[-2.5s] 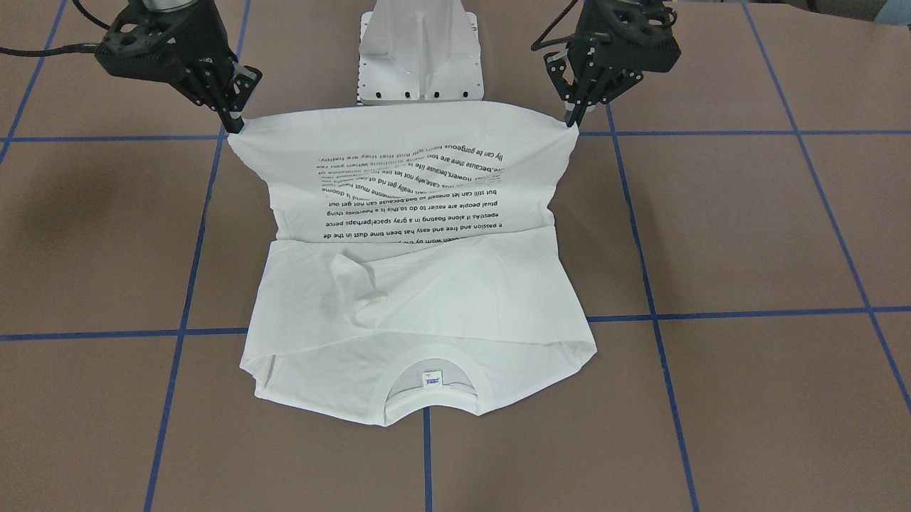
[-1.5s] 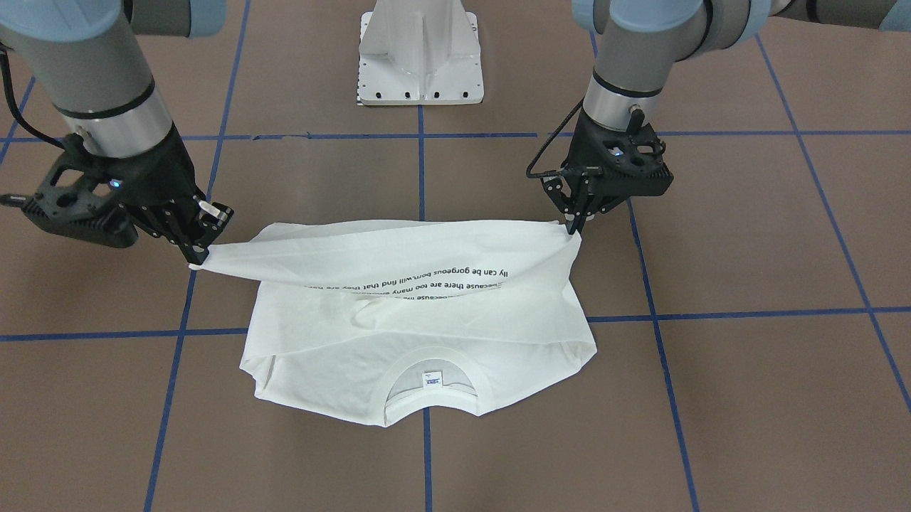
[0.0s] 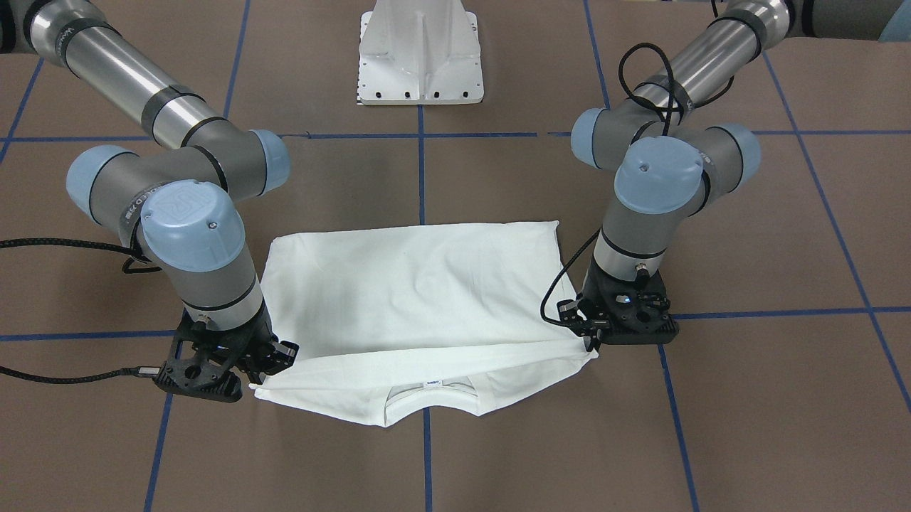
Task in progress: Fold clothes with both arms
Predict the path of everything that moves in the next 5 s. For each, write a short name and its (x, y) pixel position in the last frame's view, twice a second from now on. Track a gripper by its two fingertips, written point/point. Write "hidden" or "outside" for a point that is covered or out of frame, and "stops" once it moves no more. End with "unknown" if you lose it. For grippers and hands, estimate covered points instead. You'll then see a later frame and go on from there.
white T-shirt: (420, 316) (420, 316) (420, 316) (420, 316) (420, 316) (420, 316) (438, 318) (508, 325) (542, 345) (572, 366) (581, 373)
robot's left gripper: (591, 346)/(590, 346) (597, 334)/(571, 332) (595, 266)/(543, 259) (565, 233)/(520, 226) (562, 232)/(520, 226) (548, 233)/(528, 230) (555, 232)/(552, 231) (652, 283)/(650, 282) (731, 389)/(727, 389) (751, 425)/(720, 421) (751, 392)/(688, 380)
robot's right gripper: (260, 378)/(259, 378) (261, 383)/(229, 379) (276, 375)/(213, 372) (280, 372)/(217, 368) (281, 369)/(219, 366) (283, 367)/(220, 364) (288, 363)/(225, 361) (296, 358)/(234, 356) (320, 345)/(259, 343) (370, 339)/(311, 336) (445, 358)/(388, 356)

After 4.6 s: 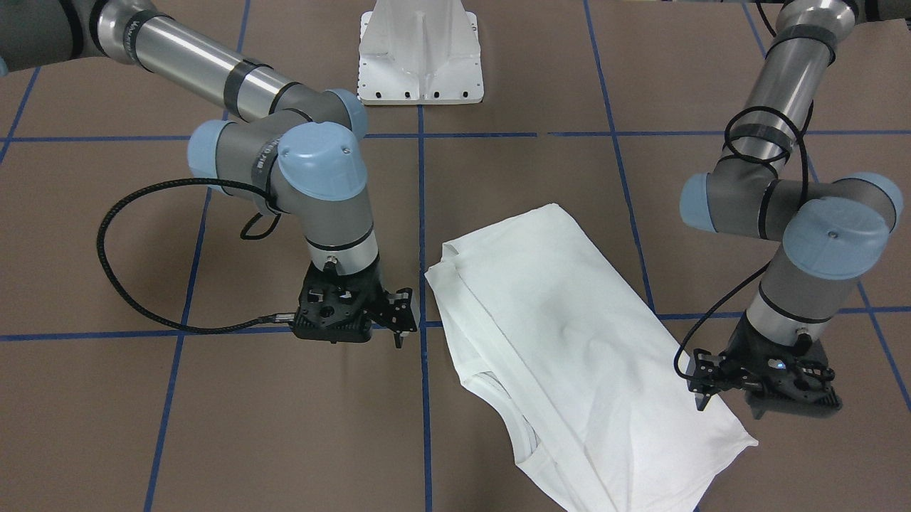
white T-shirt: (581, 373) (581, 373) (581, 373) (581, 373) (581, 373) (582, 368) (583, 364) (561, 351) (509, 329) (457, 307) (441, 300)
robot's left gripper: (749, 415)/(706, 409) (751, 387)/(688, 374) (751, 381)/(687, 367) (751, 378)/(688, 365) (751, 378)/(689, 364) (753, 376)/(690, 363) (752, 376)/(690, 362) (751, 375)/(688, 361) stops
robot's right gripper: (394, 343)/(335, 339) (459, 360)/(403, 359) (481, 364)/(432, 364) (480, 365)/(440, 365) (475, 365)/(443, 365) (462, 365)/(459, 365) (475, 354)/(474, 354) (438, 308)/(437, 308) (371, 255)/(370, 255) (345, 228)/(344, 228) (355, 213)/(340, 213)

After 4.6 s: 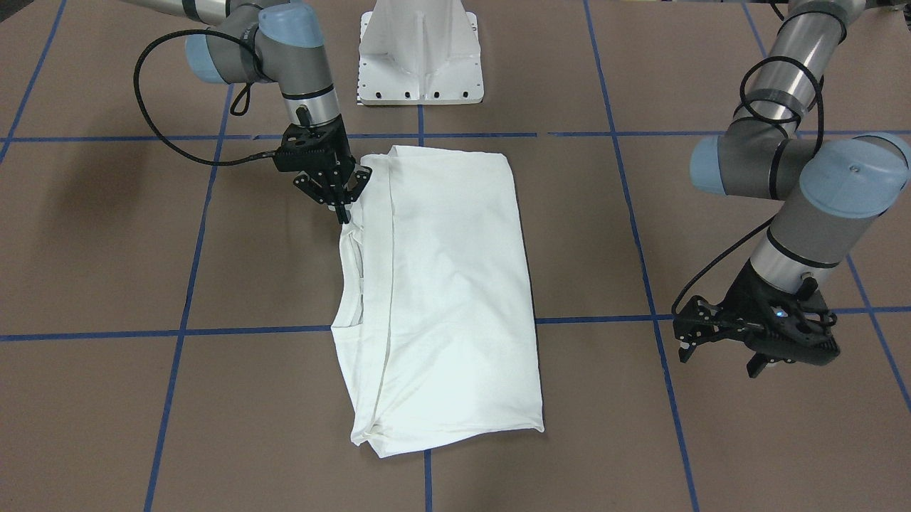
robot's left gripper: (747, 373)/(684, 358) (746, 372)/(683, 357) (739, 364)/(677, 349) (736, 363)/(675, 346) stops
robot's right gripper: (346, 223)/(345, 223) (367, 208)/(339, 208) (407, 213)/(357, 213) (411, 205)/(362, 207) (400, 214)/(353, 214) (392, 215)/(345, 214) (386, 215)/(339, 214) (366, 209)/(320, 208) (310, 196)/(262, 195) (340, 189)/(291, 194) (398, 177)/(356, 191)

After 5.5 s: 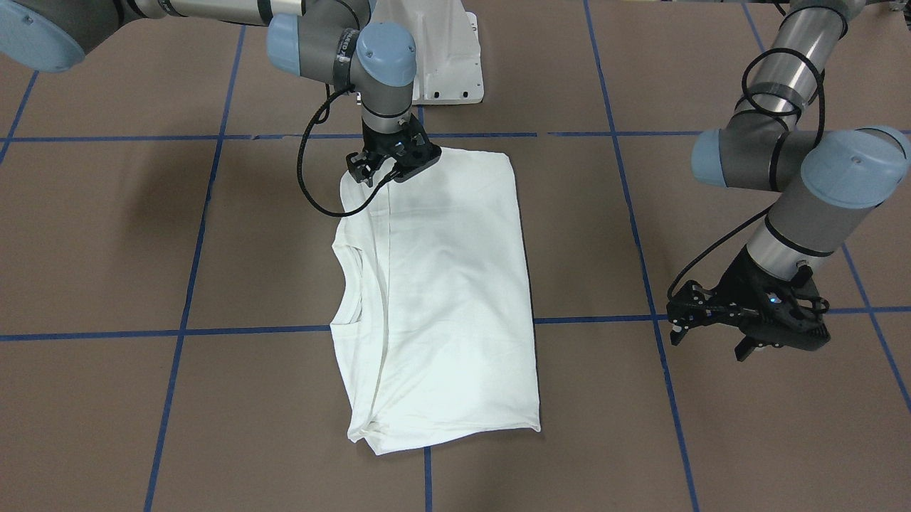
white T-shirt: (438, 300) (438, 300) (431, 294) (423, 287) (418, 283) stops
robot's left gripper: (735, 356)/(675, 341) (735, 356)/(675, 341) (736, 356)/(676, 341) (735, 355)/(675, 340) (735, 355)/(675, 340) (726, 334)/(668, 318) (679, 252)/(631, 236) (606, 198)/(569, 183) (555, 176)/(521, 164) (524, 171)/(489, 161) (515, 162)/(479, 153)
robot's right gripper: (398, 166)/(370, 182) (383, 164)/(373, 171) (374, 169)/(374, 169) (341, 155)/(340, 155) (339, 143)/(334, 144) (362, 150)/(320, 160) (366, 147)/(317, 154) (360, 149)/(317, 152) (356, 147)/(317, 152) stops

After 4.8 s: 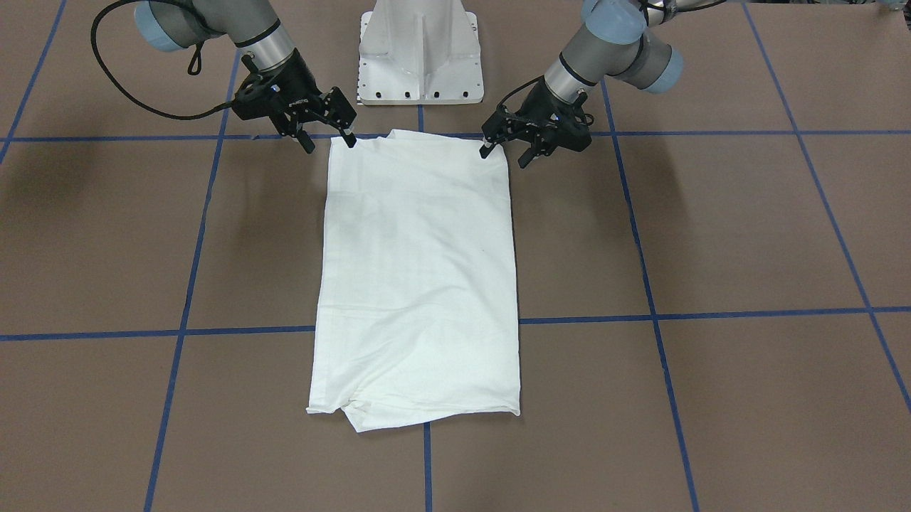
robot's left gripper: (519, 166)/(483, 156) (510, 157)/(474, 148) (507, 156)/(473, 147) (497, 157)/(477, 152) (485, 153)/(483, 153) (484, 153)/(481, 152) (483, 153)/(481, 152) (479, 146)/(476, 146) stops
robot's right gripper: (352, 148)/(314, 153) (353, 147)/(314, 152) (353, 147)/(315, 152) (355, 146)/(316, 151) (356, 145)/(319, 148) (360, 145)/(330, 135) (374, 149)/(349, 134) (381, 151)/(359, 137) (380, 155)/(360, 142) stops

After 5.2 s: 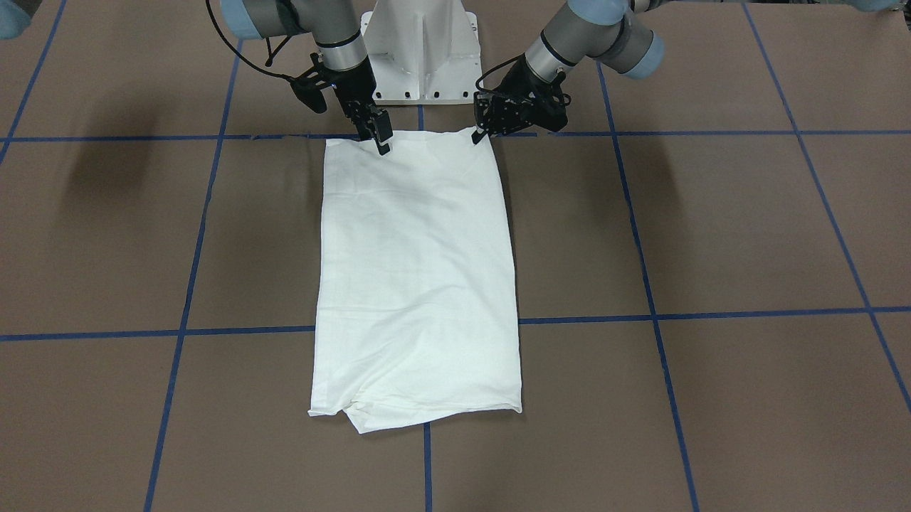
white T-shirt: (417, 282) (417, 279) (418, 276) (423, 256) (429, 236) (434, 231) (437, 254) (440, 277) (442, 287) stops
robot's left gripper: (477, 143)/(475, 142) (477, 143)/(475, 142) (476, 136)/(473, 135) (473, 98)/(470, 97) (473, 82)/(470, 81) (488, 136)/(485, 135) (507, 206)/(504, 206) (517, 269)/(513, 268) (526, 302)/(522, 302) (555, 307)/(516, 306) (623, 312)/(570, 298)
robot's right gripper: (385, 154)/(368, 141) (381, 151)/(377, 147) (376, 136)/(375, 136) (373, 108)/(372, 107) (380, 88)/(379, 87) (376, 124)/(375, 123) (393, 203)/(391, 202) (407, 281)/(406, 280) (406, 312)/(405, 311) (414, 317)/(400, 310) (450, 304)/(400, 290)

